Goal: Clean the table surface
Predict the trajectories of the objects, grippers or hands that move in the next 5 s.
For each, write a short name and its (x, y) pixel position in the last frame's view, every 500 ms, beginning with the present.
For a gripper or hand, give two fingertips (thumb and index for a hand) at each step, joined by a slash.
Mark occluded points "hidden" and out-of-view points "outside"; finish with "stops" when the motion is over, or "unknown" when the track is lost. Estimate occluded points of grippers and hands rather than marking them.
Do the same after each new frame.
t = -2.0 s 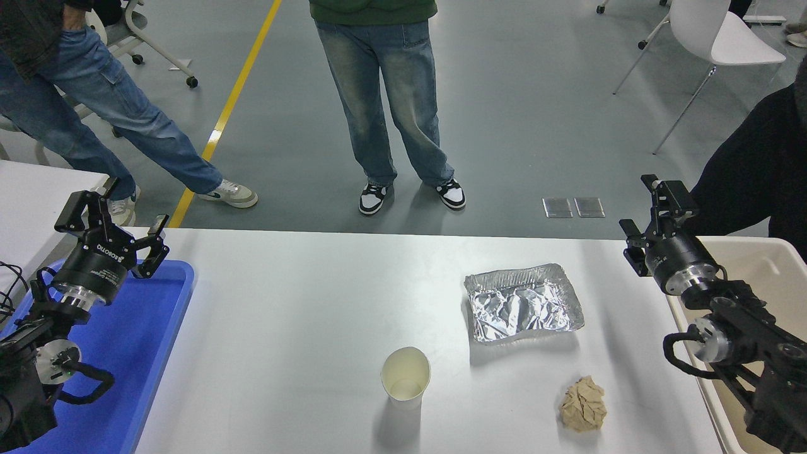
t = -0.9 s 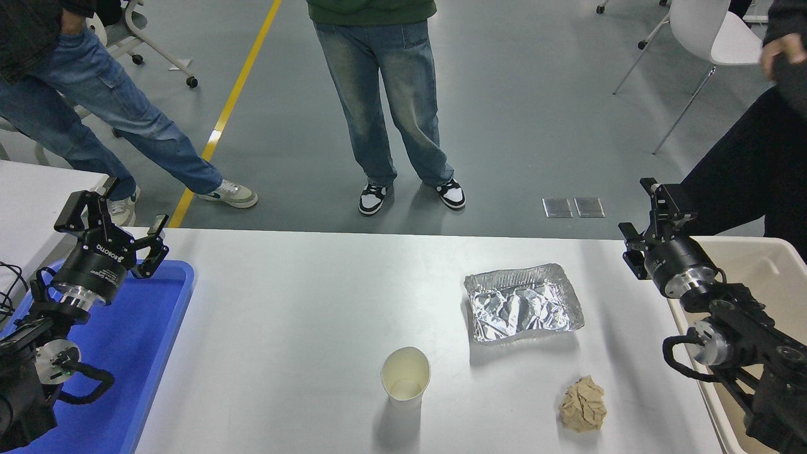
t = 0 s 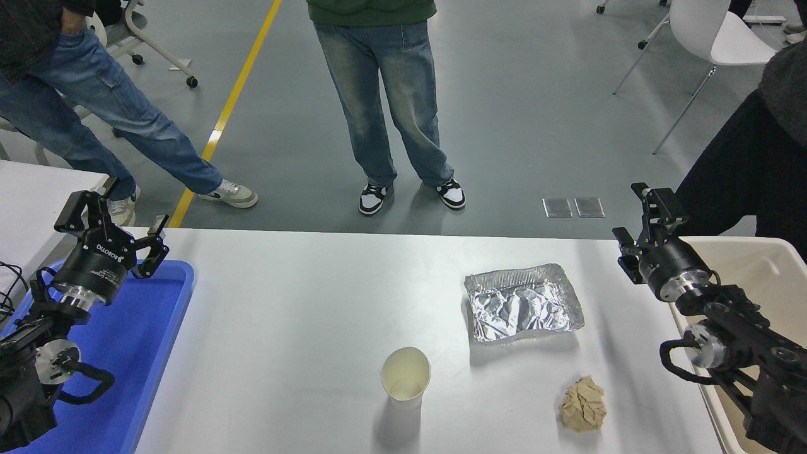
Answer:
right gripper: (634, 185)/(615, 230) (627, 188)/(615, 232) (575, 234)/(591, 268) (543, 335)/(545, 339) (518, 348)/(519, 352) (486, 357)/(487, 363) (420, 358)/(460, 378) (400, 368)/(442, 384) (399, 370)/(436, 384) (399, 375)/(429, 385) (403, 385)/(423, 390)

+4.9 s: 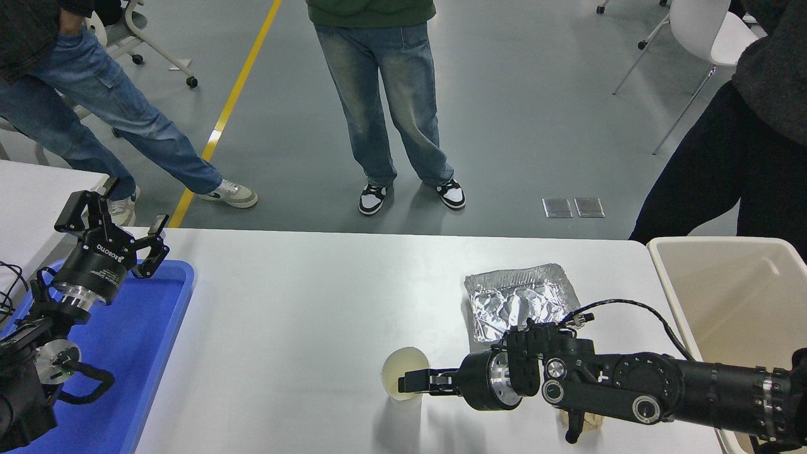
white paper cup: (405, 380) (402, 396) (425, 375) (481, 323) (540, 277) (579, 248) (622, 204) (700, 191) (767, 219) (780, 266) (751, 303)
right gripper: (400, 383)/(421, 390) (415, 391)/(429, 391) (441, 372)/(454, 371) (499, 321)/(513, 321) (559, 277)/(575, 278) (600, 247)/(617, 250) (645, 208)/(660, 212) (719, 201)/(731, 203) (777, 223)/(786, 227) (762, 269)/(768, 275) (731, 308)/(737, 316)

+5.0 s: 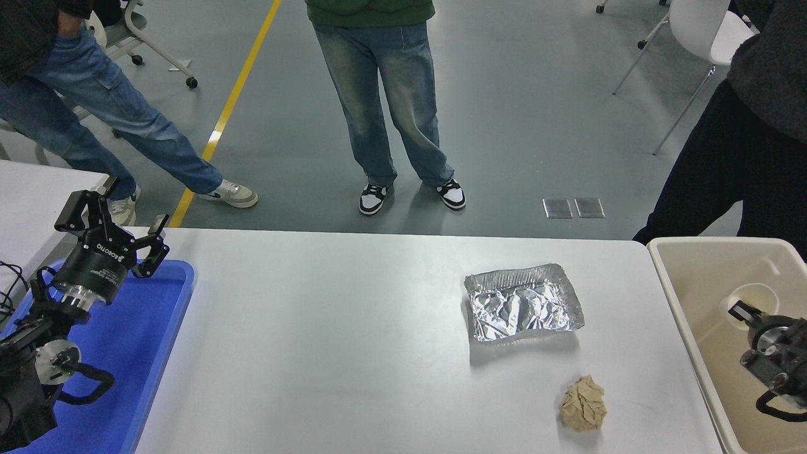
white paper cup: (752, 303) (728, 320) (731, 322) hidden hidden hidden hidden hidden hidden hidden hidden
right gripper: (731, 308)/(738, 315) (708, 325)/(713, 333) (715, 320)/(710, 329) (724, 304)/(716, 312) (731, 269)/(724, 276) (680, 216)/(696, 266) (618, 177)/(618, 230) (586, 178)/(575, 228) (591, 182)/(574, 230) (590, 188)/(588, 232) (580, 197)/(590, 226)

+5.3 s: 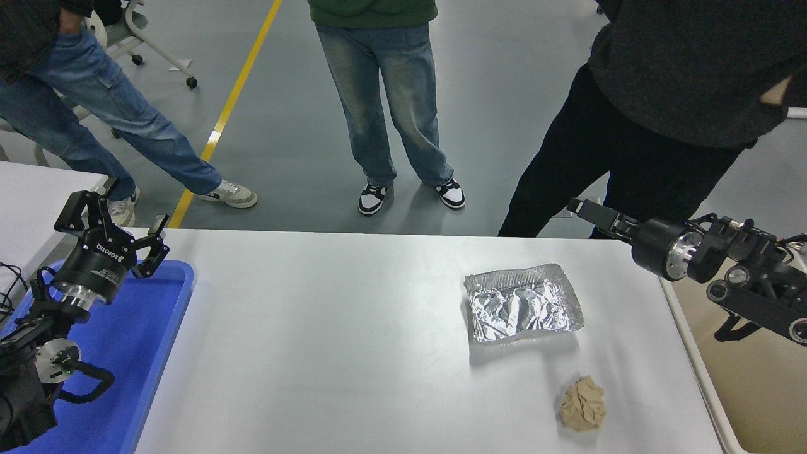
aluminium foil tray: (523, 303) (523, 303) (523, 303) (523, 303) (523, 303) (523, 303) (524, 303) (529, 302) (541, 289) (569, 261) (626, 212)
right gripper: (569, 204)/(577, 213) (544, 238)/(553, 249) (553, 273)/(560, 285) (556, 295)/(560, 308) (555, 306)/(560, 319) (557, 311)/(562, 324) (561, 311)/(566, 322) (566, 308)/(571, 320) (580, 297)/(585, 308) (617, 270)/(619, 280) (681, 227)/(682, 236)
human hand on the right: (762, 98)/(768, 105) outside outside outside outside outside outside outside outside outside (665, 110)/(666, 121)

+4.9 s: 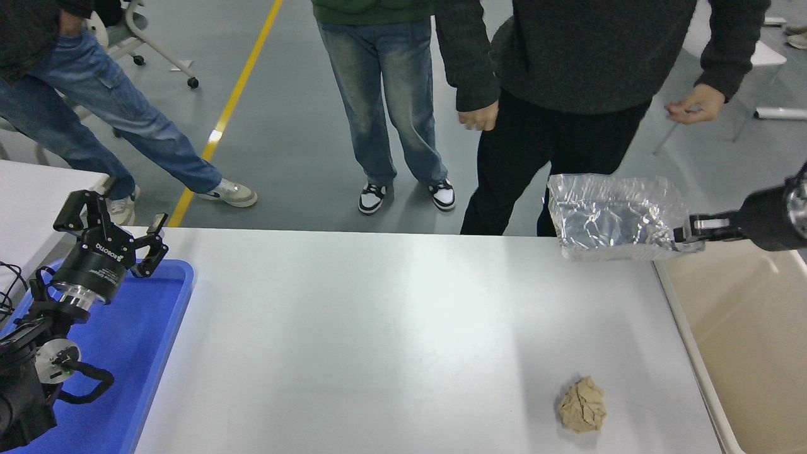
aluminium foil tray: (620, 217) (658, 188) (664, 187) (717, 159) (766, 161) (782, 182) (780, 224) (767, 268) (747, 303) (742, 310) hidden
right gripper: (675, 231)/(676, 240) (713, 204)/(715, 214) (719, 205)/(721, 215) (768, 189)/(769, 198) outside outside outside (781, 305)/(776, 312) (757, 333)/(750, 340) (746, 338)/(738, 347) (747, 332)/(738, 341)
human hand on the left: (493, 125)/(483, 130) (480, 134)/(471, 142) (506, 149)/(498, 156) (498, 150)/(490, 156) (496, 158)/(488, 164) (497, 165)/(488, 172) (496, 166)/(488, 174) (499, 164)/(489, 176) (496, 161)/(484, 182) (495, 158)/(482, 183) (499, 156)/(486, 181)
human hand on the right: (667, 106)/(668, 117) (657, 133)/(658, 143) (681, 144)/(686, 153) outside (644, 144)/(643, 155) (641, 141)/(641, 151) stops

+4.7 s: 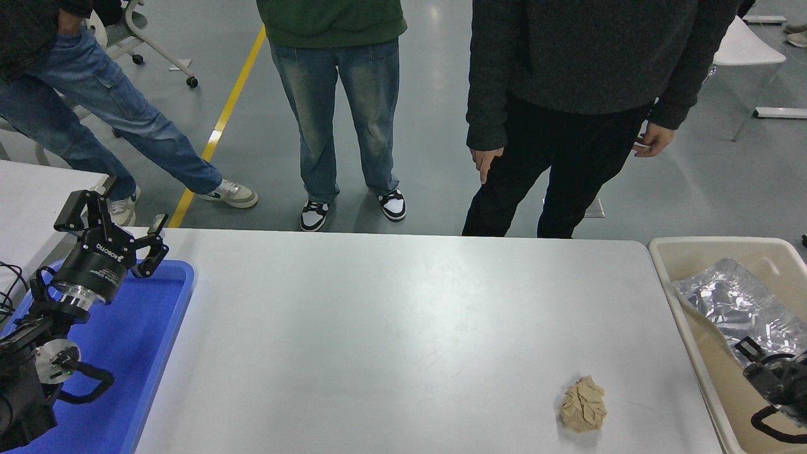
right gripper: (745, 338)/(736, 347) (749, 328)/(739, 337) (748, 296)/(738, 307) (730, 258)/(725, 280) (655, 205)/(653, 257) (614, 180)/(595, 229) (609, 180)/(581, 226) (611, 186)/(586, 231) (610, 190)/(620, 232) (632, 230)/(662, 257) (626, 298)/(643, 315)
human hand on the left: (497, 156)/(483, 182) (501, 155)/(488, 180) (499, 154)/(489, 173) (492, 153)/(484, 168) (470, 156)/(463, 170) (459, 158)/(453, 173) (449, 164)/(444, 179) (428, 164)/(421, 172) stops
human hand on the right: (637, 140)/(636, 150) (640, 140)/(638, 151) (641, 144)/(638, 155) (636, 148)/(635, 159) (617, 152)/(621, 162) (610, 152)/(615, 163) (603, 151)/(608, 163) (592, 154)/(598, 165) stops

